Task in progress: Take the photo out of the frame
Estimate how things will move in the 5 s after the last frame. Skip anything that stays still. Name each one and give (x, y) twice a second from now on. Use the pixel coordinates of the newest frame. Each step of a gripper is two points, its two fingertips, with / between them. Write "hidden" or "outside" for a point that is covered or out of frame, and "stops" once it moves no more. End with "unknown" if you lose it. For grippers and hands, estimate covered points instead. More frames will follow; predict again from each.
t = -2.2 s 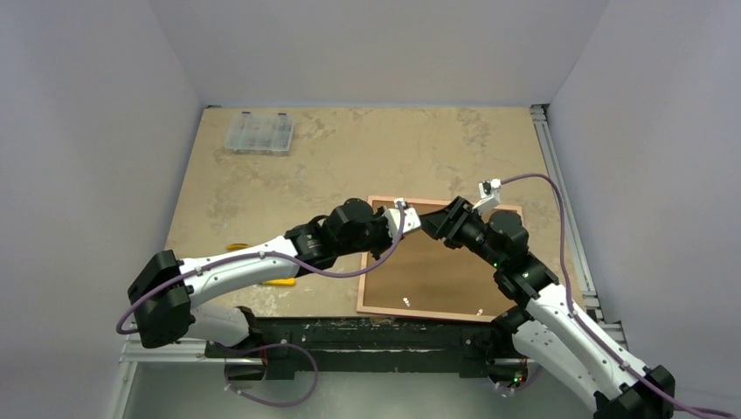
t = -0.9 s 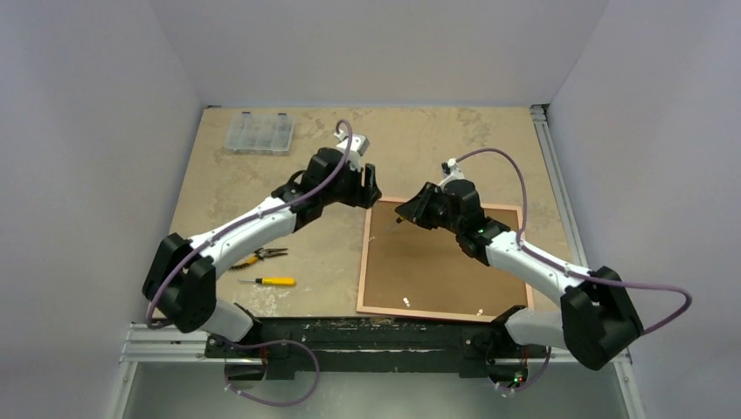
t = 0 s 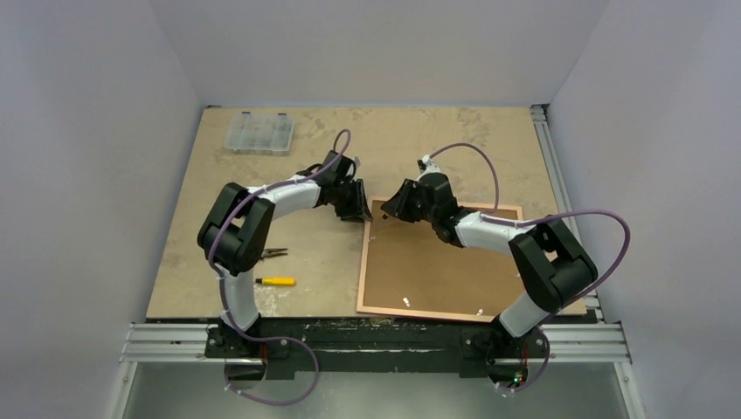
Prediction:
robot's right gripper: (383, 207)/(385, 208) (377, 210)/(379, 210) (376, 210)/(378, 210) (374, 214)/(376, 214) (373, 217)/(375, 217) (374, 225)/(376, 225) (373, 222)/(375, 222) stops

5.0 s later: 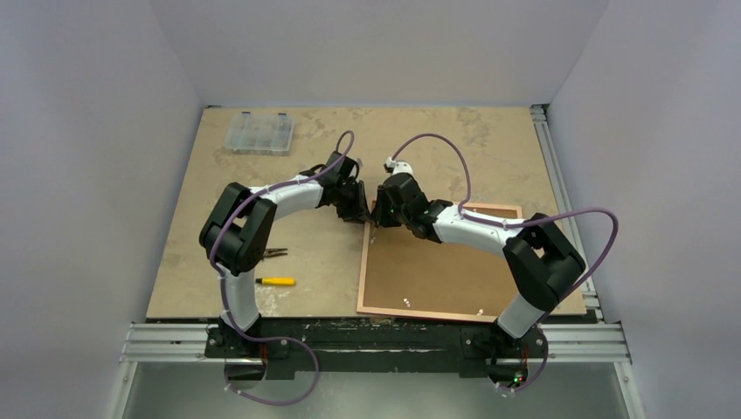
wooden picture frame with brown backing: (446, 258) (446, 258) (446, 258) (446, 251) (446, 238) (447, 225) (447, 221) (447, 221) (445, 220) (438, 215) (432, 211)
small black screwdriver: (376, 221) (394, 228) (411, 234) (423, 241) (431, 249) (439, 256) stops
robot's left gripper: (367, 221)/(370, 220) (367, 221)/(371, 220) (366, 221)/(371, 220) (362, 230)/(374, 230) (364, 261)/(367, 261) (369, 205)/(372, 205) (342, 203)/(365, 195) (370, 242)/(382, 226) (384, 247)/(388, 239) (385, 244)/(387, 241) (363, 200)/(366, 199)
robot's right gripper: (373, 216)/(376, 216) (371, 221)/(373, 220) (398, 222)/(401, 221) (429, 239)/(431, 239) (439, 242)/(442, 242) (438, 245)/(441, 245) (438, 247)/(441, 247) (440, 247)/(442, 247) (442, 247)/(444, 247) (441, 249)/(444, 249) (436, 249)/(438, 249)

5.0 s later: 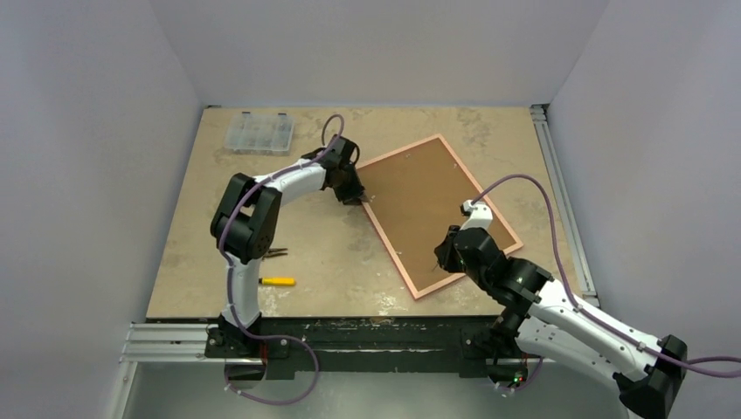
wooden picture frame with brown backing: (432, 211) (444, 219) stops
small black screwdriver: (440, 262) (426, 258) (411, 248) (405, 246) (401, 245) (399, 244) (399, 244) (398, 244) (394, 241) (390, 236) (390, 235)
robot's left gripper: (364, 202)/(367, 201) (380, 191)/(387, 188) (375, 207)/(387, 200) (385, 235)/(393, 232) (389, 237)/(390, 236) stops
robot's right gripper: (437, 250)/(439, 250) (424, 248)/(426, 248) (408, 237)/(410, 237) (401, 231)/(403, 230) (398, 232)/(400, 231) (396, 230)/(398, 230) (400, 230)/(402, 229) (397, 231)/(399, 231) (396, 229)/(398, 229) stops

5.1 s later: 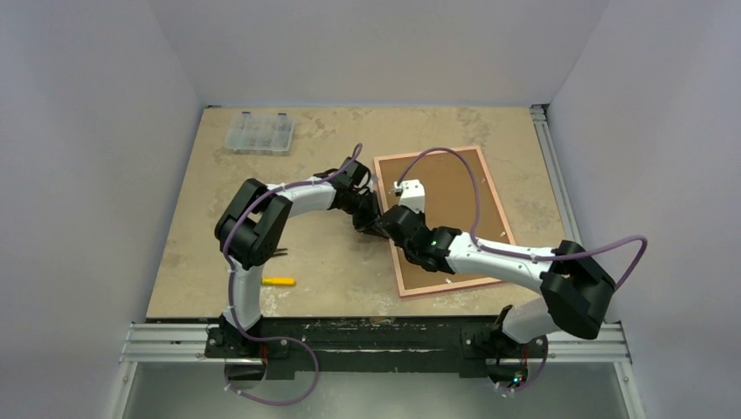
wooden picture frame with brown backing: (445, 219) (445, 219) (445, 218) (444, 214) (433, 204) (426, 198) (426, 198) (434, 210) (444, 226) (448, 236) (449, 240)
small black screwdriver: (390, 235) (425, 238) (450, 249) (451, 255) (446, 258) (443, 259) (443, 259) (432, 259) (413, 254) (382, 236) (370, 228)
robot's left gripper: (389, 236)/(389, 236) (380, 238)/(393, 231) (396, 275)/(406, 272) (391, 257)/(395, 257) (341, 214)/(356, 217) (349, 245)/(363, 231) (362, 247)/(368, 235) (363, 233)/(365, 230) (363, 222)/(366, 221) stops
robot's right gripper: (401, 225)/(404, 225) (427, 220)/(430, 221) (453, 237)/(456, 238) (450, 244)/(453, 245) (441, 244)/(444, 245) (439, 244)/(442, 244) (440, 244)/(442, 244) (435, 246)/(438, 246) (411, 243)/(413, 243) (376, 220)/(379, 220) (370, 214)/(372, 213)

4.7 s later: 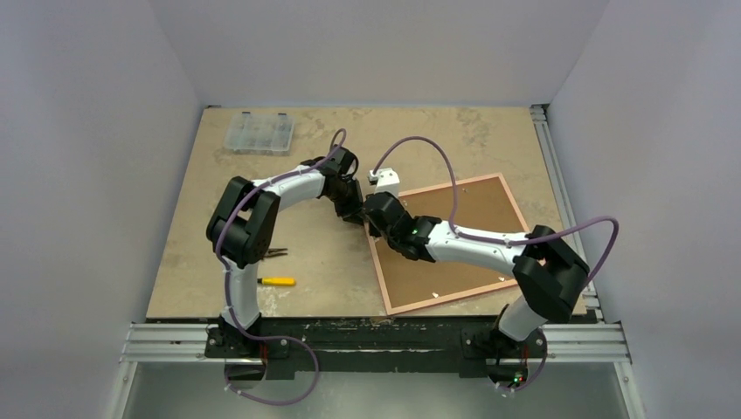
wooden picture frame with brown backing: (449, 240) (449, 240) (449, 240) (449, 240) (449, 240) (449, 240) (449, 240) (449, 240) (448, 235) (441, 223) (430, 214)
small black screwdriver: (372, 229) (370, 228) (368, 227) (369, 229) (370, 231) (377, 233) (420, 241) (440, 256) (443, 259) (440, 262) (433, 261)
robot's left gripper: (367, 223)/(369, 222) (367, 223)/(369, 222) (367, 222)/(369, 221) (366, 222)/(369, 221) (366, 222)/(368, 221) (366, 222)/(368, 221) (361, 224)/(373, 218) (365, 253)/(379, 245) (381, 276)/(386, 274) (358, 224)/(361, 224) (329, 231)/(344, 223)
robot's right gripper: (371, 216)/(373, 216) (371, 214)/(374, 213) (370, 216)/(373, 215) (369, 218)/(372, 217) (371, 220)/(373, 220) (376, 223)/(378, 222) (426, 224)/(429, 224) (440, 240)/(443, 240) (441, 245)/(444, 245) (437, 248)/(440, 248) (430, 247)/(433, 247)

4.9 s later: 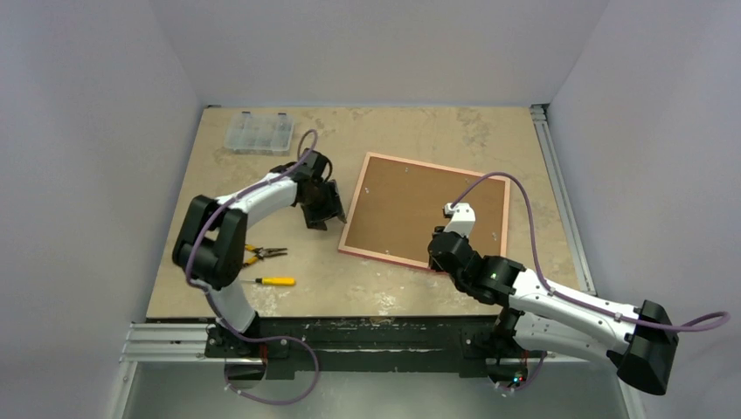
wooden picture frame with brown backing: (430, 214) (430, 214) (430, 214) (437, 216) (435, 221) (437, 231) (439, 240) stops
small black screwdriver: (433, 262) (434, 260) (435, 260) (433, 262) (410, 253) (388, 230) (370, 211) (370, 212) (370, 213) (371, 215) (386, 227)
robot's left gripper: (330, 228)/(346, 222) (352, 256)/(365, 238) (363, 258)/(370, 247) (363, 240)/(367, 236) (355, 218)/(360, 216) (364, 217)/(368, 216) stops
robot's right gripper: (430, 248)/(433, 247) (431, 245)/(433, 245) (432, 245)/(435, 245) (431, 247)/(433, 247) (408, 242)/(410, 241) (382, 209)/(385, 208) (370, 201)/(372, 200) (371, 204)/(373, 204) (371, 205)/(374, 204) (372, 206)/(374, 206) (386, 210)/(388, 209)

